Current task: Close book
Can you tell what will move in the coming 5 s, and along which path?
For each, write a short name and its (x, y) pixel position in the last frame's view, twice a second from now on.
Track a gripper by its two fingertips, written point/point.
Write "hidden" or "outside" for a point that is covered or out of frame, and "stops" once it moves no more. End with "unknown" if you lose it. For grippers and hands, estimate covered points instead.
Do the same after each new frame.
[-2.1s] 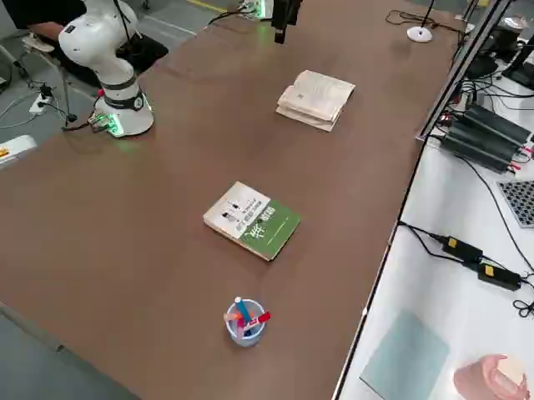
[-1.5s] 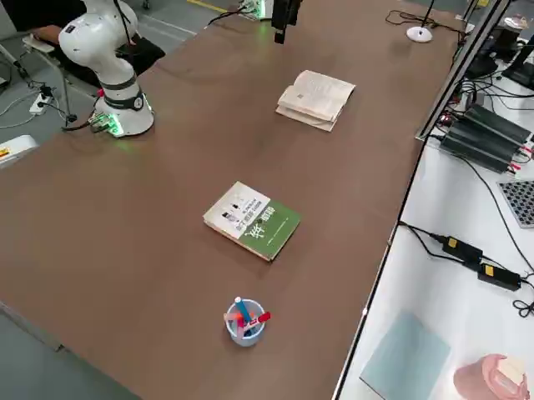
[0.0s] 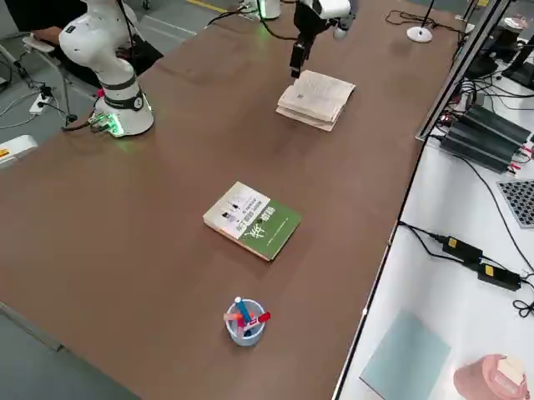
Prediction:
left gripper: (295, 78)/(304, 60) (304, 82)/(308, 71) (308, 88)/(310, 83) (307, 97)/(309, 94) (308, 101)/(311, 98) (310, 103)/(313, 101) (312, 107)/(315, 106) (311, 111)/(314, 110) (309, 114)/(312, 112) (307, 116)/(309, 114) (306, 117)/(309, 115)
right gripper: outside outside (353, 20)/(370, 19) (349, 31)/(365, 34) (346, 43)/(363, 47) (343, 54)/(361, 59) (341, 64)/(359, 68) (341, 69)/(359, 74) (342, 72)/(360, 77) (344, 76)/(360, 81) (343, 80)/(358, 86)

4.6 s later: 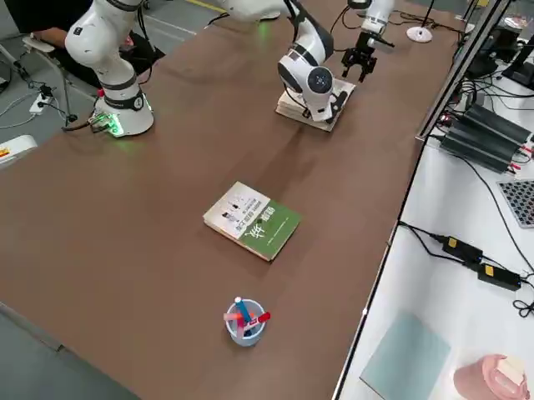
right gripper: (344, 77)/(360, 82) (342, 81)/(357, 87) (343, 83)/(355, 90) (344, 84)/(355, 91) (349, 82)/(359, 89) (354, 80)/(364, 87) (353, 80)/(363, 88) (352, 81)/(361, 89) (350, 82)/(360, 91) (350, 85)/(358, 93) (352, 86)/(358, 95)

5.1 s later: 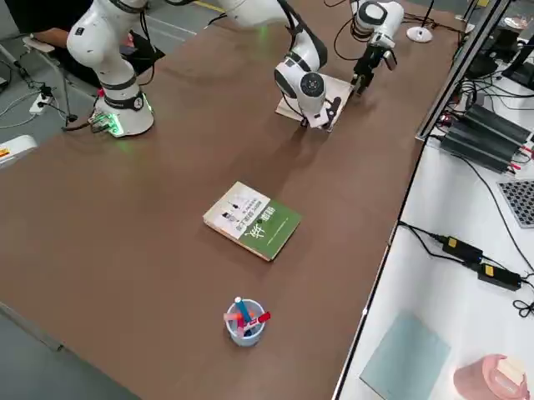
right gripper: (352, 87)/(358, 96) (350, 87)/(357, 97) (348, 87)/(357, 97) (346, 86)/(355, 97) (343, 84)/(353, 96) (340, 82)/(351, 95) (341, 80)/(351, 94) (341, 78)/(351, 92) (342, 76)/(350, 89) (343, 72)/(352, 85) (345, 68)/(354, 80)

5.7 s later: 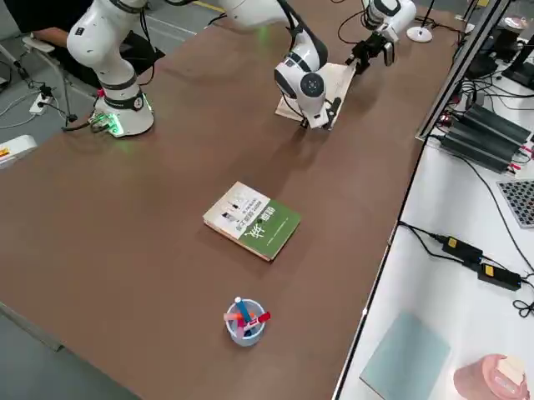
white paperback book: (316, 96) (317, 95) (317, 94) (317, 94) (316, 95) (316, 96) (314, 98) (312, 102) (310, 107) stops
right gripper: (347, 63)/(356, 74) (345, 61)/(354, 70) (343, 59)/(352, 66) (341, 58)/(350, 64) (339, 59)/(347, 64) (337, 61)/(344, 65) (337, 63)/(342, 66) (339, 65)/(343, 67) (340, 68)/(343, 68) (345, 62)/(350, 64) (352, 54)/(359, 59)

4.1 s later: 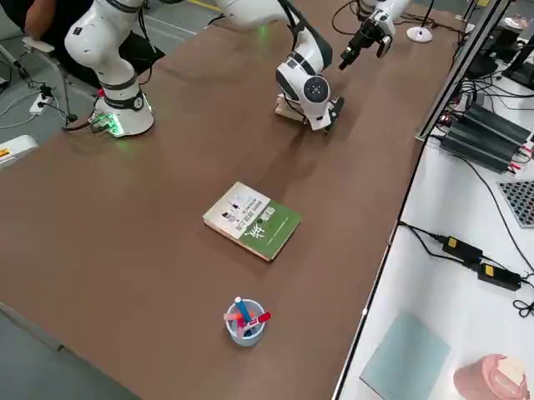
left gripper: (305, 124)/(307, 122) (306, 125)/(309, 122) (308, 125)/(310, 123) (312, 135)/(315, 132) (315, 149)/(317, 146) (318, 161)/(320, 158) (321, 170)/(325, 167) (315, 142)/(322, 133) (309, 113)/(318, 99) (299, 92)/(312, 76) (288, 72)/(305, 55)
right gripper: (340, 68)/(343, 68) (347, 60)/(352, 63) (353, 53)/(360, 57) (365, 43)/(376, 45) (374, 29)/(385, 28) (380, 17)/(391, 15) (385, 7)/(396, 4) outside outside outside outside

